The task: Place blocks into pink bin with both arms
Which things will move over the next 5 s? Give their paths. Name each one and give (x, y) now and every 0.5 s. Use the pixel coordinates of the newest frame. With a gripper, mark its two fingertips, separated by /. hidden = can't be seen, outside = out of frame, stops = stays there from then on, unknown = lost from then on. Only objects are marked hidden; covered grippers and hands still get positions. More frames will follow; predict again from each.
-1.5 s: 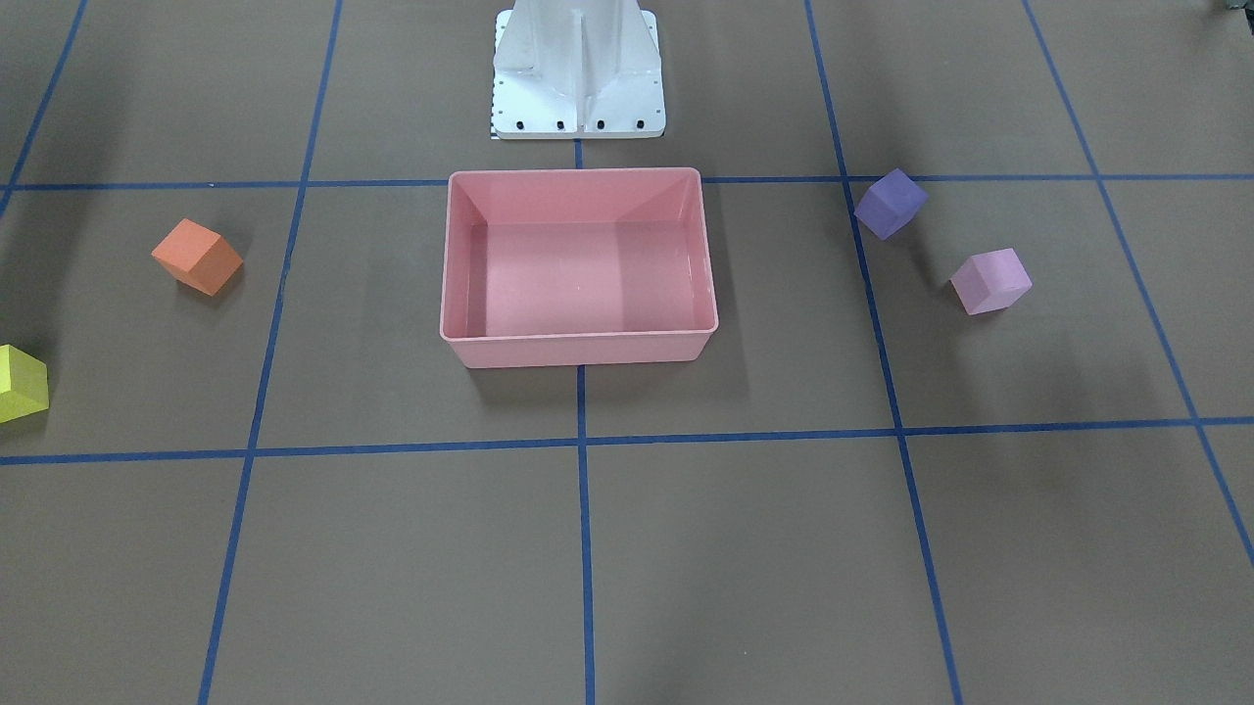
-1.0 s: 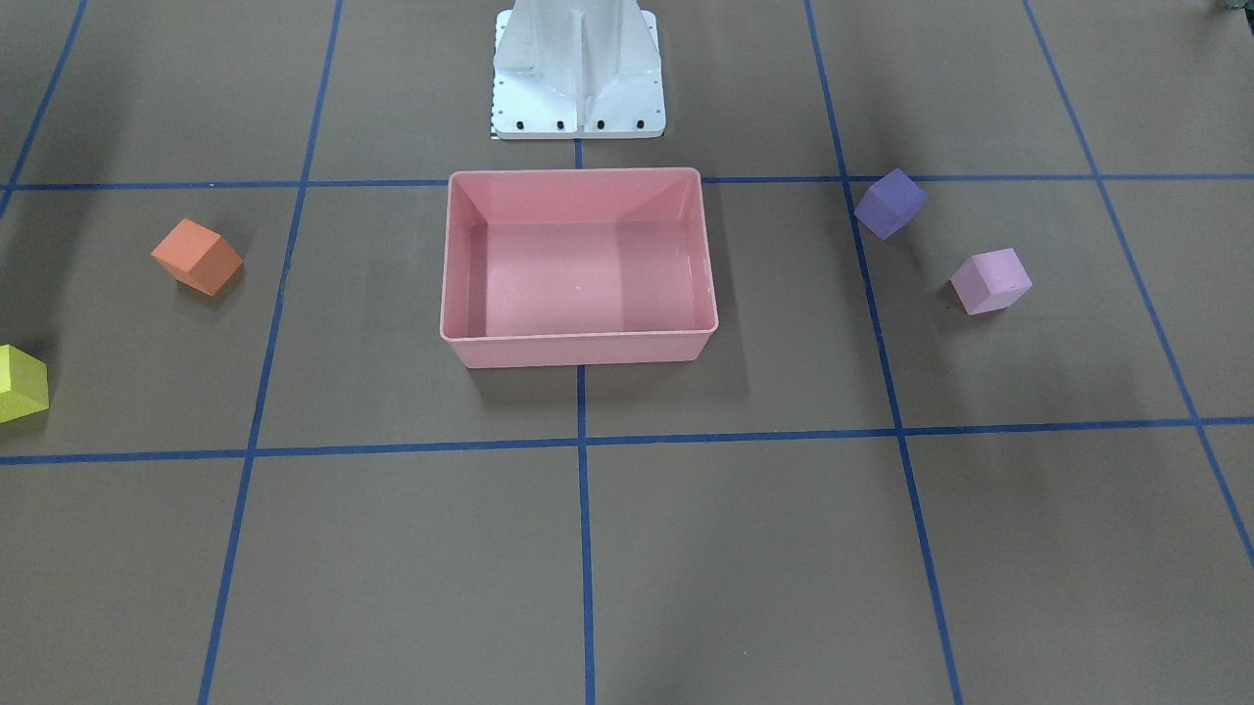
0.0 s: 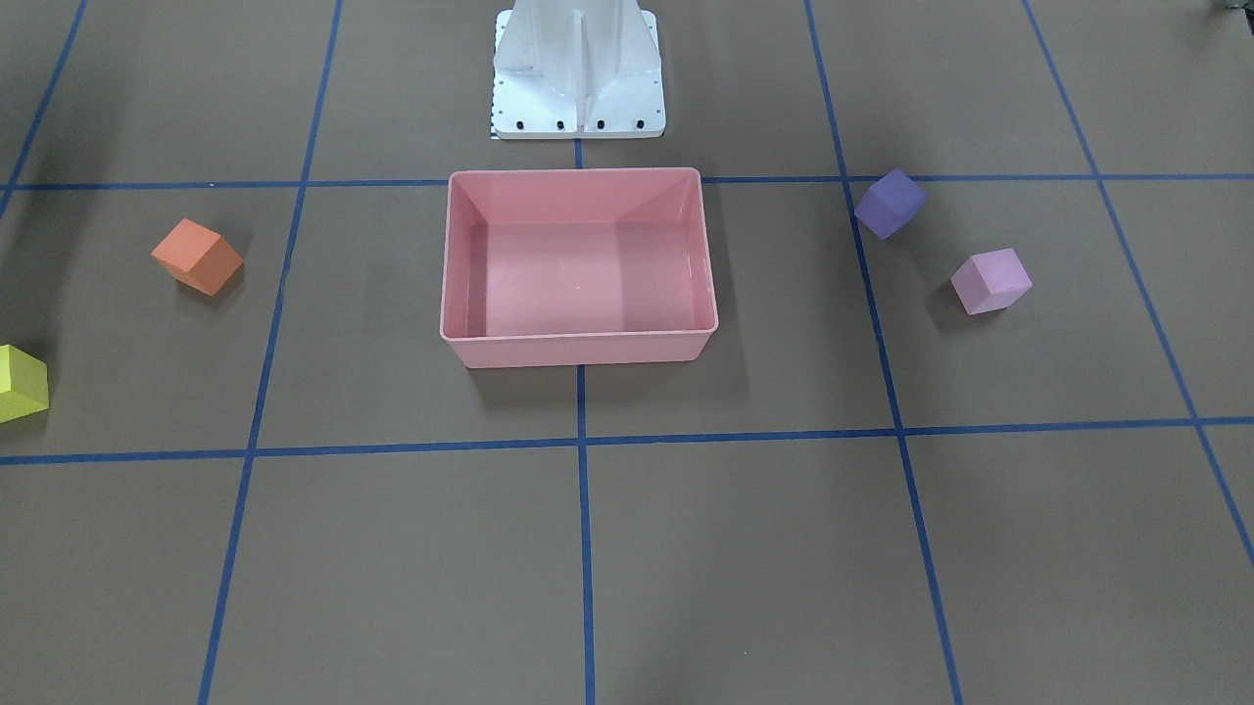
light pink block: (991, 282) (991, 282) (991, 282) (991, 282) (990, 282) (970, 275) (879, 245) (788, 215) (684, 213) (574, 223) (574, 227)
robot's left gripper: outside outside/(1196, 264) (1118, 289)/(1057, 285) (1029, 283)/(972, 282) (1009, 279)/(952, 279) (1004, 283)/(964, 282) (965, 255)/(925, 252) (837, 227)/(793, 225) (673, 167)/(626, 165) (656, 173)/(583, 168) (748, 212)/(670, 199)
robot's right gripper: outside outside outside outside outside outside outside outside outside (8, 260)/outside (97, 250)/(32, 243)

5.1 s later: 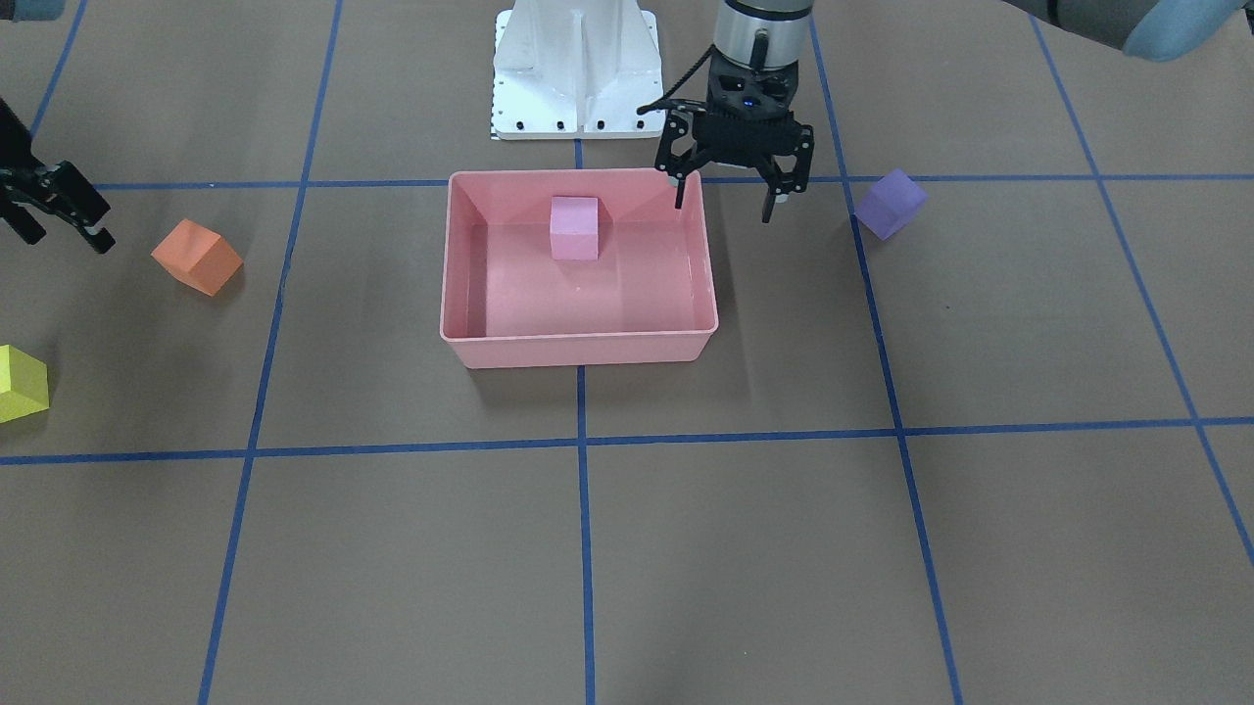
orange block: (198, 257) (198, 257) (198, 257) (196, 256) (197, 252) (205, 244) (272, 240) (369, 239) (455, 254) (523, 291) (543, 302)
robot's left gripper: (762, 217)/(684, 203) (804, 232)/(724, 217) (805, 232)/(725, 217) (806, 232)/(725, 218) (812, 236)/(732, 222) (954, 265)/(868, 241) (1083, 268)/(1002, 241) (1104, 238)/(1028, 216) (1025, 227)/(959, 198) (952, 220)/(892, 189) (918, 222)/(861, 190)
robot's right gripper: (109, 251)/(44, 243) (183, 256)/(123, 241) (212, 255)/(154, 239) (212, 264)/(155, 246) (213, 273)/(160, 258) (224, 262)/(184, 254) (270, 267)/(229, 261) (384, 269)/(338, 262) (503, 255)/(455, 249) (550, 252)/(474, 245) (494, 270)/(409, 266)

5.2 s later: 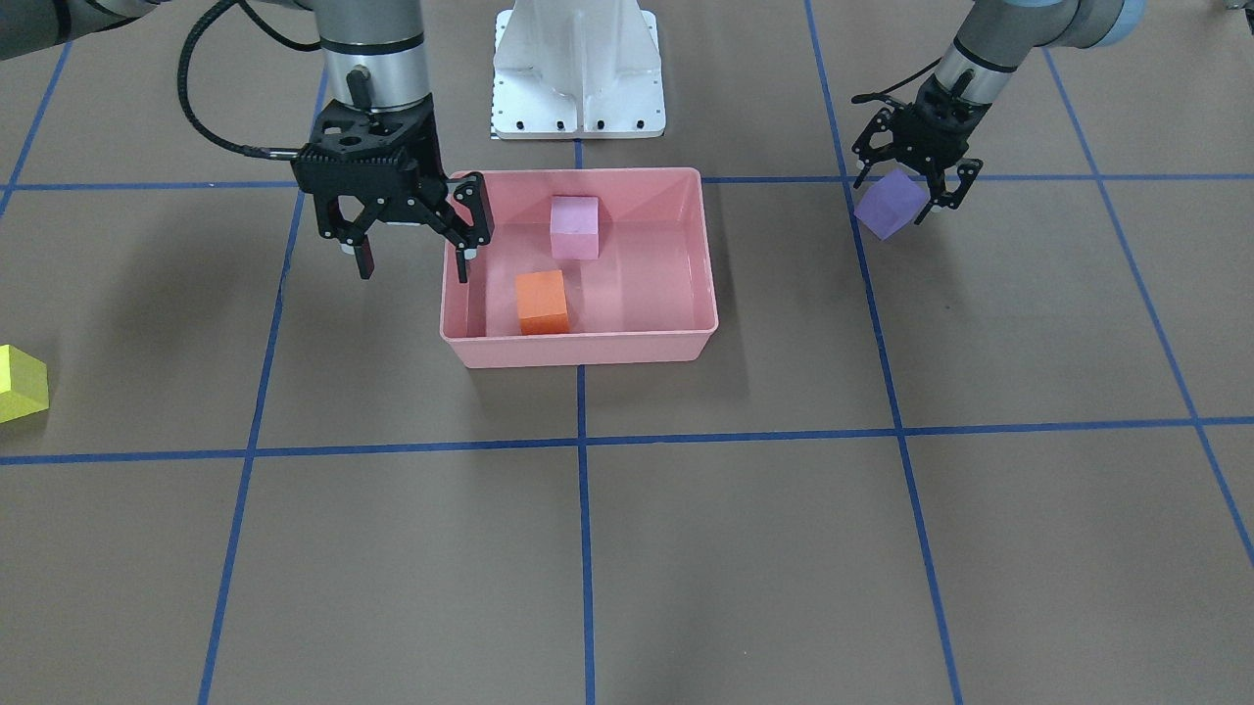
purple block: (890, 204) (890, 204) (890, 204) (890, 205) (890, 207) (876, 199) (853, 189) (777, 200) (701, 211) (643, 224) (631, 242)
robot's left gripper: (915, 221)/(860, 187) (916, 209)/(867, 172) (907, 204)/(860, 166) (913, 208)/(866, 171) (915, 218)/(868, 182) (898, 224)/(853, 190) (870, 205)/(839, 180) (823, 220)/(787, 196) (729, 220)/(685, 198) (681, 224)/(615, 199) (681, 223)/(608, 195)
robot's right gripper: (461, 279)/(373, 276) (409, 289)/(316, 288) (381, 286)/(287, 285) (377, 287)/(283, 286) (375, 287)/(281, 286) (369, 289)/(274, 289) (281, 301)/(176, 310) (134, 336)/(19, 357) (46, 378)/outside (7, 378)/outside outside

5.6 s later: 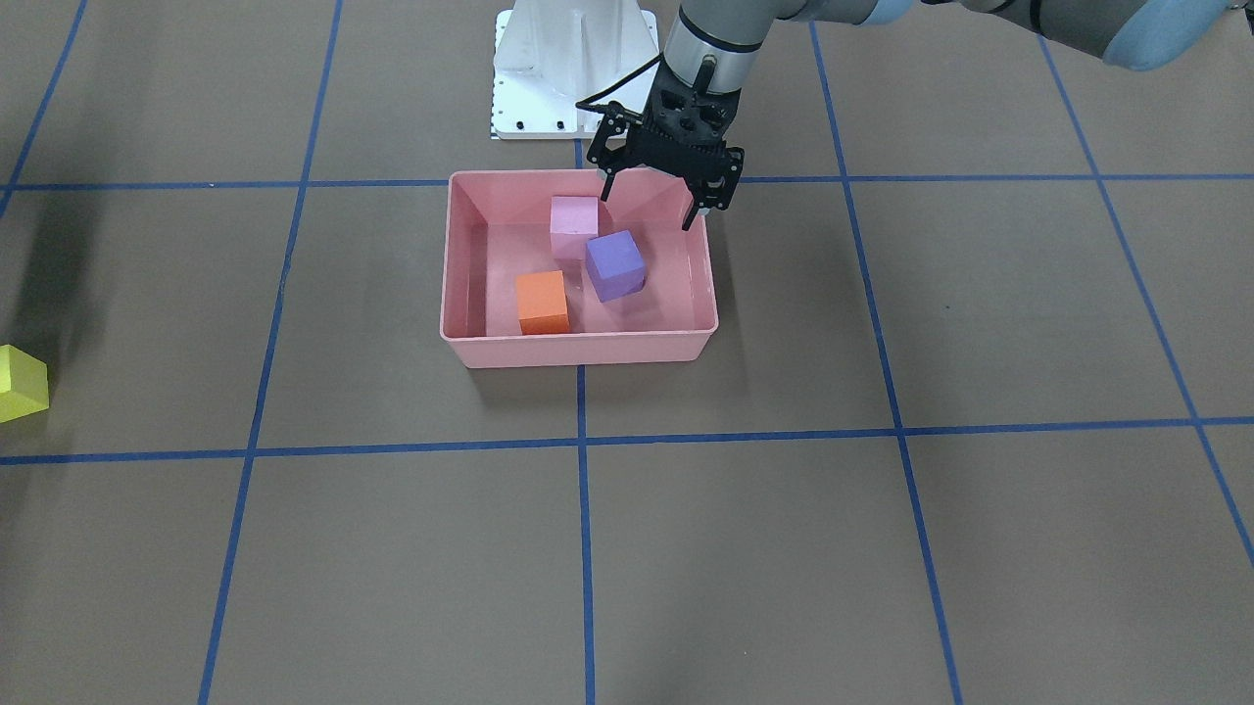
yellow block: (16, 384) (22, 386) (28, 388) (35, 390) (141, 356) (258, 320) (374, 283) (431, 269) (474, 259) (500, 255) (484, 262)
robot's left gripper: (683, 223)/(610, 196) (685, 224)/(612, 197) (685, 225)/(613, 197) (729, 241)/(657, 210) (917, 287)/(841, 250) (1079, 297)/(995, 261) (1213, 290)/(1119, 266) (1241, 285)/(1149, 262) (1237, 287)/(1148, 265) (1244, 285)/(1157, 266) outside/(1205, 246)
robot's right gripper: outside (25, 373)/outside (49, 374)/outside (59, 388)/(9, 403) (117, 397)/(68, 410) (228, 347)/(179, 353) (401, 296)/(352, 296) (506, 237)/(459, 234) (532, 191)/(463, 184) (504, 197)/(426, 192) (372, 241)/(280, 245)

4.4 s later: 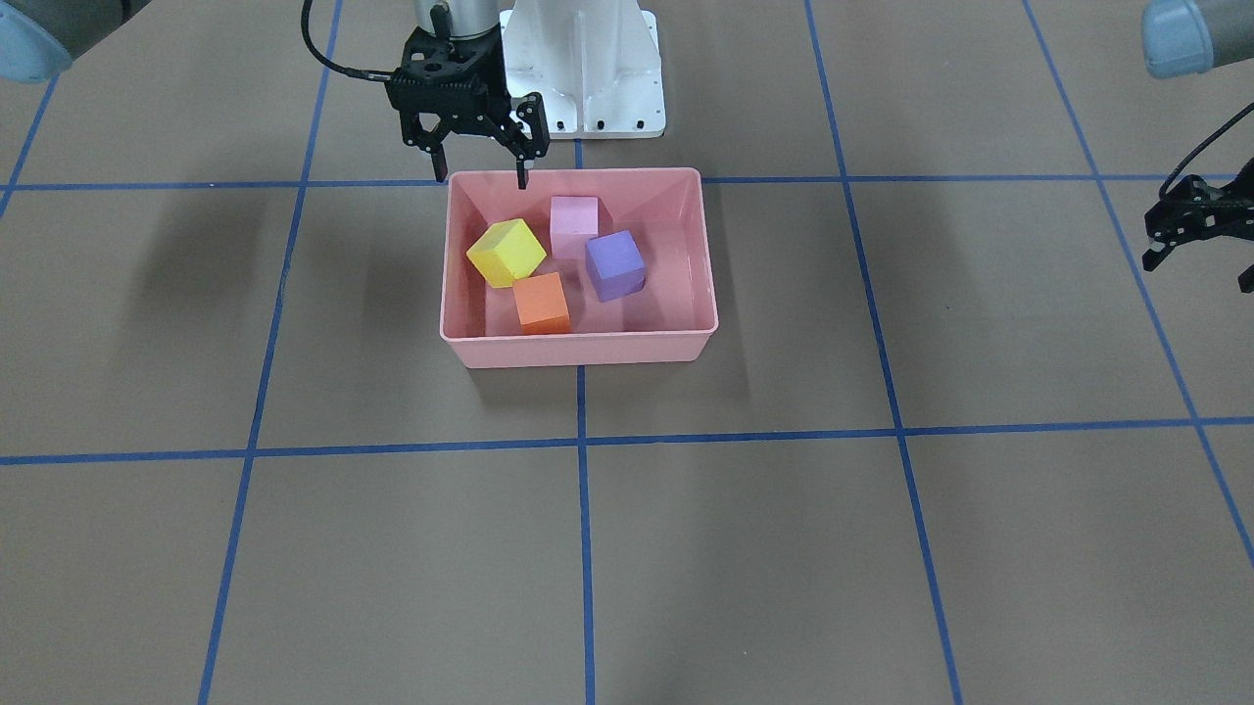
robot's left gripper: (1239, 286)/(1150, 266) outside/(1187, 255) outside outside outside outside outside stops
robot's right gripper: (520, 188)/(445, 182) (424, 225)/(336, 226) (221, 290)/(114, 303) outside outside outside outside outside stops

